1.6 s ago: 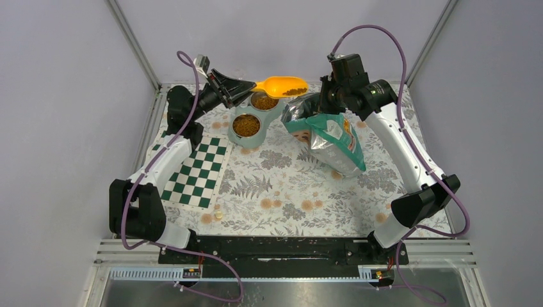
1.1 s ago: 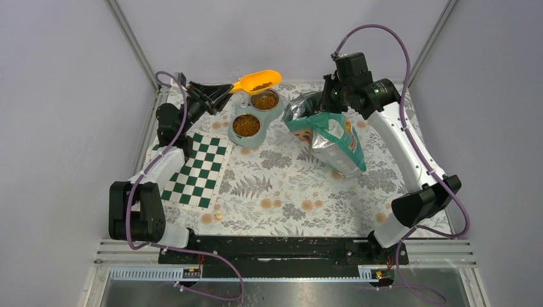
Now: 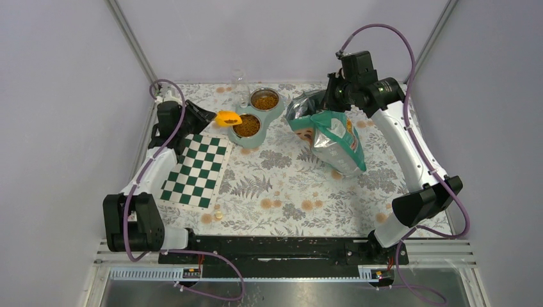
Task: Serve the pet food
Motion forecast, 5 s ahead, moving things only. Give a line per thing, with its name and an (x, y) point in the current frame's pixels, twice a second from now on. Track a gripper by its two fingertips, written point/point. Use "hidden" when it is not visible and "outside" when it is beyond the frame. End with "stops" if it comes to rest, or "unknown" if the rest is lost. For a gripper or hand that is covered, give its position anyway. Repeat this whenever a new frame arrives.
orange plastic scoop: (226, 119) (242, 137) (259, 155) (263, 196) (258, 209) (255, 206) stops
teal dog food bag: (327, 134) (328, 134) (328, 133) (328, 134) (328, 134) (329, 136) (328, 141) (327, 144) (328, 143) (324, 142) (315, 140)
robot's left gripper: (212, 118)/(215, 115) (216, 115)/(220, 113) (243, 133)/(246, 132) (248, 193)/(251, 191) (236, 204)/(250, 196) (221, 180)/(241, 171) (256, 113)/(272, 115) (296, 122)/(309, 128) (306, 118)/(313, 121) (301, 106)/(302, 106) (289, 102)/(290, 102)
robot's right gripper: (321, 106)/(321, 106) (323, 106)/(323, 106) (323, 106)/(323, 106) (323, 107)/(323, 107) (323, 108)/(323, 108) (323, 109)/(323, 109) (320, 122)/(320, 122) (319, 124)/(319, 124) (319, 124)/(319, 124) (319, 109)/(331, 106) (322, 136)/(340, 120)

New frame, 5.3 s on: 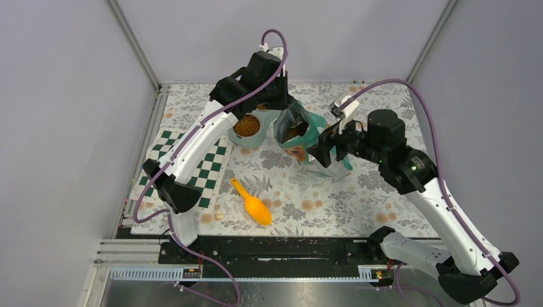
teal dog food bag: (311, 139) (310, 138) (308, 138) (307, 138) (306, 138) (303, 141) (299, 144) stops
robot's left gripper: (288, 102)/(289, 102) (286, 101)/(287, 101) (285, 100)/(286, 100) (285, 100)/(286, 100) (284, 100)/(284, 100) (284, 95)/(284, 95) (269, 103)/(269, 103) stops
robot's right gripper: (307, 148)/(323, 131) (300, 139)/(310, 130) (300, 140)/(313, 129) (294, 145)/(309, 133) (301, 133)/(301, 133) (315, 128)/(315, 128) (321, 122)/(321, 122) (315, 138)/(336, 121) (319, 127)/(337, 109) (314, 129)/(321, 115) (315, 117)/(317, 113)

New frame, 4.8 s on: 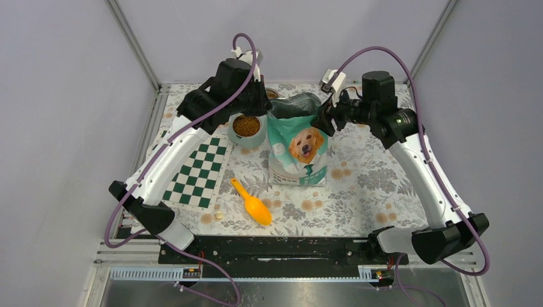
robot's left gripper: (270, 105)/(270, 105) (266, 102)/(271, 102) (233, 82)/(254, 89) (258, 109)/(268, 125) (267, 98)/(273, 121) (275, 103)/(276, 110) (268, 103)/(268, 105) (272, 95)/(273, 117) (276, 100)/(277, 110) (273, 107)/(273, 107) (270, 106)/(270, 107)
robot's right gripper: (312, 123)/(320, 108) (319, 117)/(319, 117) (322, 120)/(322, 120) (321, 126)/(327, 114) (318, 123)/(323, 111) (320, 117)/(320, 117) (325, 117)/(327, 114) (322, 123)/(327, 107) (319, 116)/(320, 115) (327, 117)/(327, 117) (327, 111)/(327, 111)

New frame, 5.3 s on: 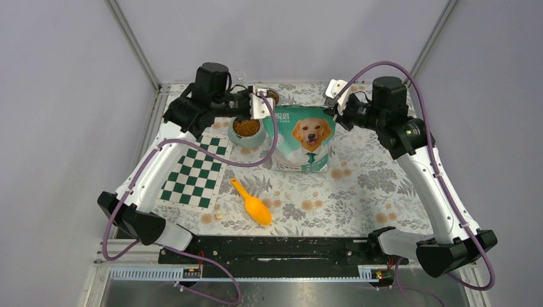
robot's left gripper: (269, 104)/(269, 105) (261, 104)/(263, 116) (246, 74)/(263, 98) (232, 68)/(258, 84) (258, 73)/(276, 94) (279, 90)/(287, 114) (283, 101)/(284, 113) (284, 110)/(284, 111) stops
robot's right gripper: (327, 108)/(327, 108) (335, 114)/(338, 107) (353, 87)/(368, 79) (343, 83)/(364, 73) (310, 107)/(321, 91) (300, 113)/(303, 104) (302, 114)/(303, 111) (303, 115)/(303, 115) (307, 116)/(308, 115) (314, 117)/(315, 113) (327, 115)/(327, 115)

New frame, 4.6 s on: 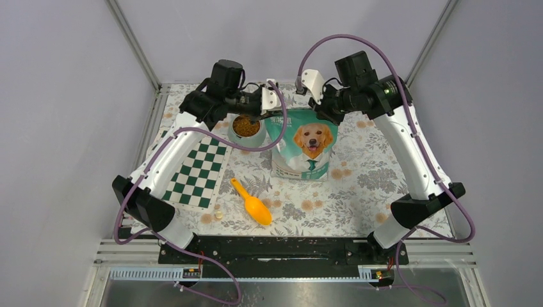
robot's left gripper: (283, 113)/(283, 113) (283, 113)/(283, 113) (286, 108)/(286, 118) (309, 111)/(309, 124) (313, 118)/(313, 118) (315, 111)/(316, 123) (317, 116)/(317, 118) (314, 117)/(314, 117) (310, 116)/(310, 117) (304, 113)/(304, 113) (283, 110)/(283, 110)
robot's right gripper: (319, 116)/(319, 116) (328, 115)/(328, 115) (328, 117)/(328, 117) (326, 119)/(326, 119) (327, 119)/(327, 119) (326, 119)/(326, 119) (326, 119)/(326, 119) (328, 117)/(328, 117) (329, 115)/(329, 115) (330, 113)/(330, 113) (327, 111)/(327, 111)

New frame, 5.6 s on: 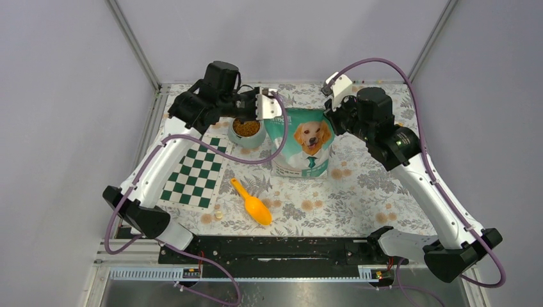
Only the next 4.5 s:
teal dog food bag: (300, 142) (321, 138) (322, 138) (321, 139) (320, 142) (318, 146) stops
robot's left gripper: (267, 108)/(268, 109) (254, 99)/(256, 107) (268, 90)/(274, 114) (266, 89)/(273, 115) (265, 89)/(272, 115) (270, 89)/(277, 117) (292, 105)/(294, 129) (298, 102)/(299, 121) (297, 116)/(297, 120) (293, 118)/(293, 119)
robot's right gripper: (329, 111)/(329, 111) (335, 117)/(339, 113) (315, 107)/(327, 94) (313, 106)/(317, 102) (312, 105)/(312, 105) (308, 118)/(308, 118) (307, 122)/(308, 122) (318, 124)/(320, 119) stops

